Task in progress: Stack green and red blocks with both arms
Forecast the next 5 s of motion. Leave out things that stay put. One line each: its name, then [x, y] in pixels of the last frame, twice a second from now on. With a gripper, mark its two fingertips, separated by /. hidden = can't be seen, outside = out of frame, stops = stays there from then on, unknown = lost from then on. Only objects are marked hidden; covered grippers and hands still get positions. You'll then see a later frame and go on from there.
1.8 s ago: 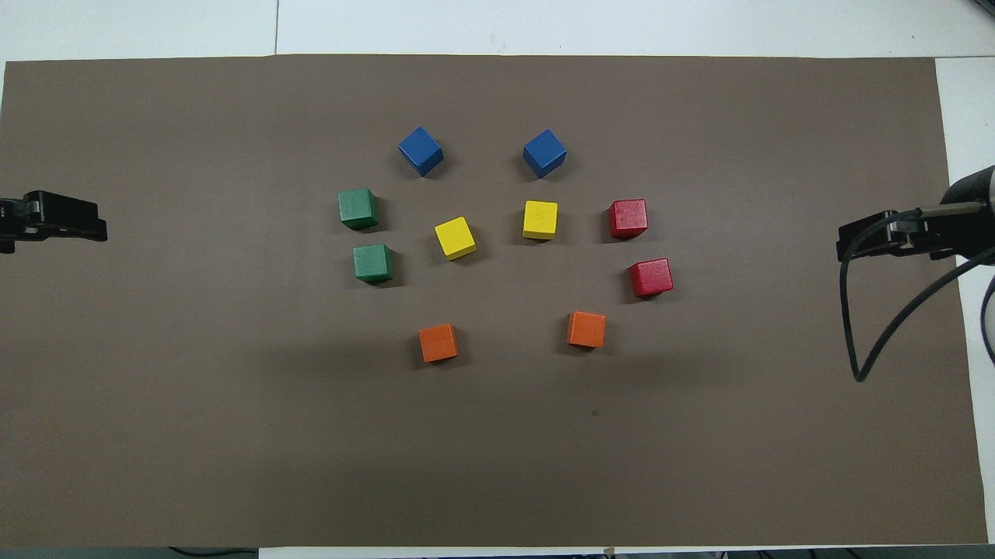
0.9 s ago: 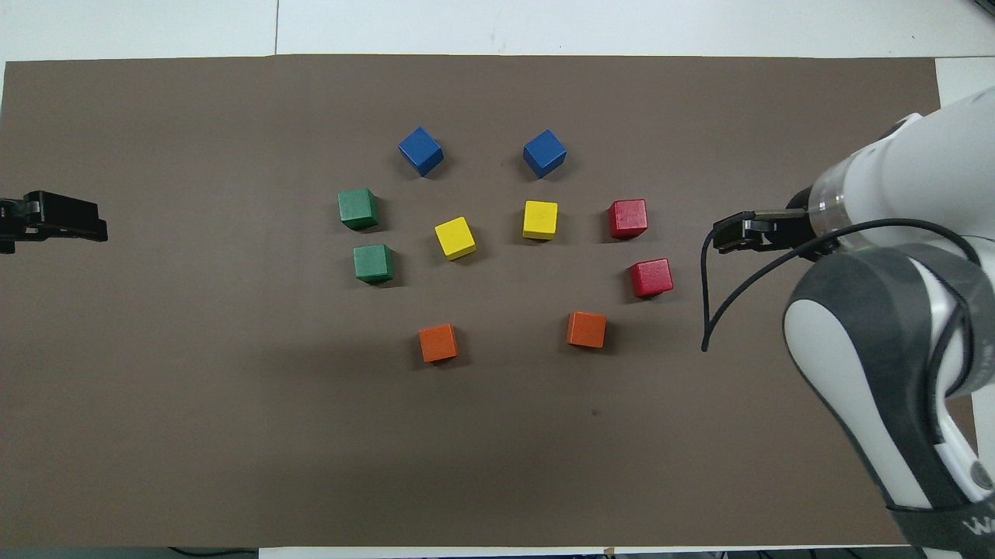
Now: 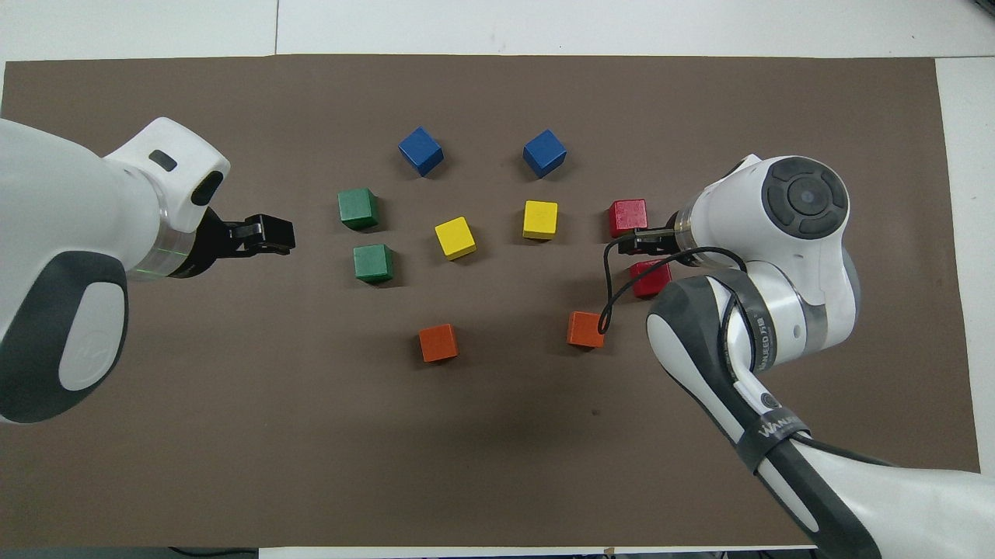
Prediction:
green block: [372, 262] [372, 262] [372, 262] [372, 262] hidden [372, 262] [323, 232] [182, 227] [135, 255] [141, 266] [141, 266]
red block: [651, 278] [651, 278] [651, 278] [651, 278] [723, 253] [789, 249] [792, 253] [782, 255] stops
robot's left gripper: [278, 242]/[204, 256] [350, 252]/[286, 263] [374, 251]/[315, 259] [397, 255]/[342, 264] [406, 264]/[353, 272] [397, 270]/[366, 275] [355, 245]/[323, 252] [210, 244]/[175, 248] [157, 268]/[124, 269] [161, 278]/[129, 279] [164, 279]/[128, 281]
robot's right gripper: [693, 245]/[634, 245] [686, 255]/[629, 258] [683, 262]/[628, 267] [673, 269]/[628, 274] [729, 248]/[697, 253] [822, 243]/[790, 246] [809, 245]/[776, 247] [800, 247]/[769, 249] [792, 249]/[761, 252] [812, 250]/[758, 254] [809, 208]/[741, 208]

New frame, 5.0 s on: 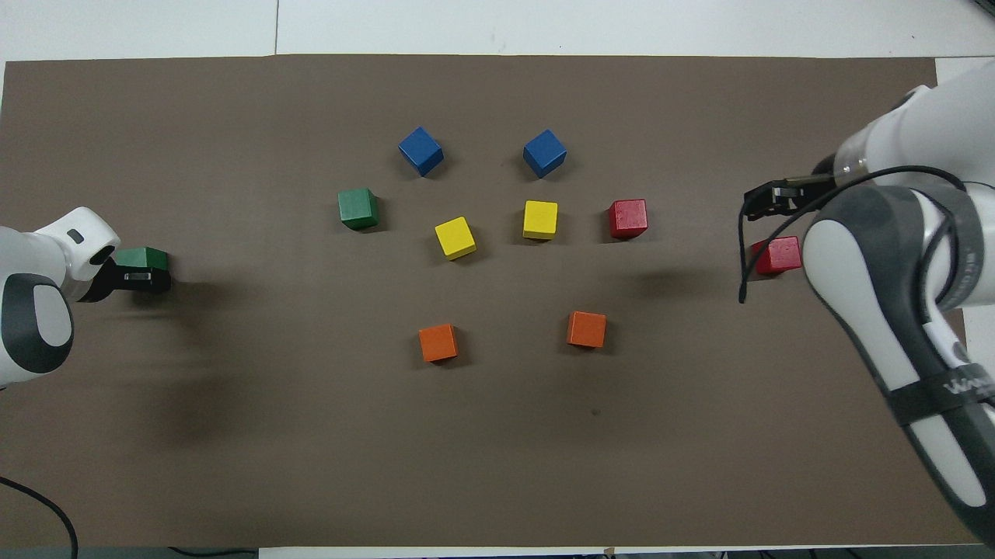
green block: [358, 208] [358, 208] [358, 208] [358, 208] [358, 208] [358, 208] [282, 205] [158, 225] [104, 255] [107, 262] [117, 262]
red block: [628, 217] [628, 217] [628, 217] [628, 217] [628, 217] [819, 211] [810, 220] [799, 237] [795, 248] stops
robot's left gripper: [163, 279]/[129, 280] [143, 257]/[86, 255] [257, 194]/[194, 200] [360, 185]/[303, 189] [377, 185]/[323, 187] [377, 202]/[340, 205] [332, 184]/[300, 189] [167, 223]/[130, 223] [114, 251]/[79, 252] [127, 255]/[93, 256] [135, 257]/[101, 258]
robot's right gripper: [818, 210]/[750, 211] [704, 189]/[641, 187] [667, 187]/[610, 182] [656, 197]/[603, 193] [646, 209]/[614, 207] [792, 179]/[754, 180] [829, 204]/[794, 206] [818, 223]/[783, 225] [814, 235]/[780, 236] stops

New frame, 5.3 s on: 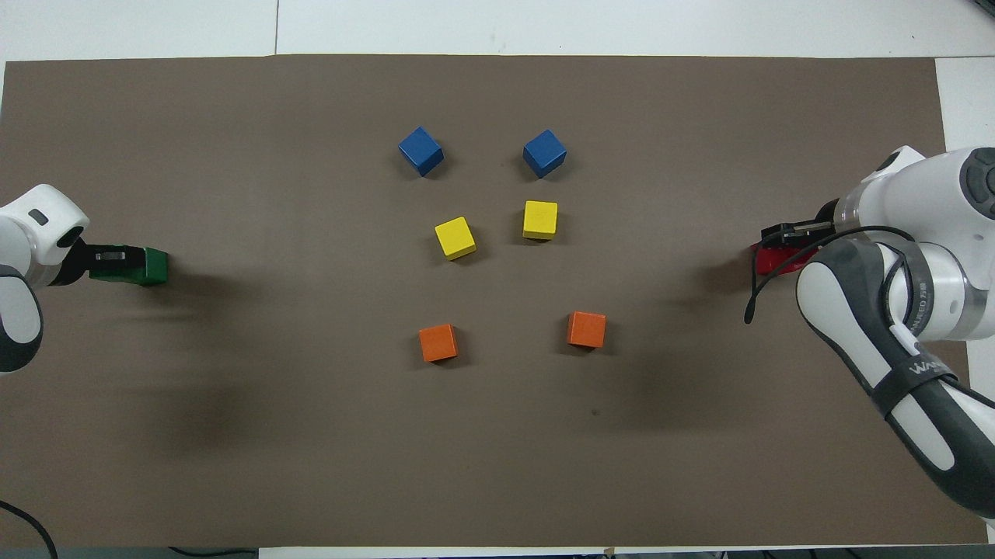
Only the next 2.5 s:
robot's left gripper: [136, 256]/[100, 258] [144, 256]/[86, 258] [69, 224]/outside [27, 214]/outside [33, 229]/outside [71, 247]/outside
robot's right gripper: [820, 237]/[771, 240] [830, 233]/[771, 237] [875, 215]/[804, 220] [940, 242]/[858, 245] [954, 237]/[869, 240] [958, 238]/[873, 241]

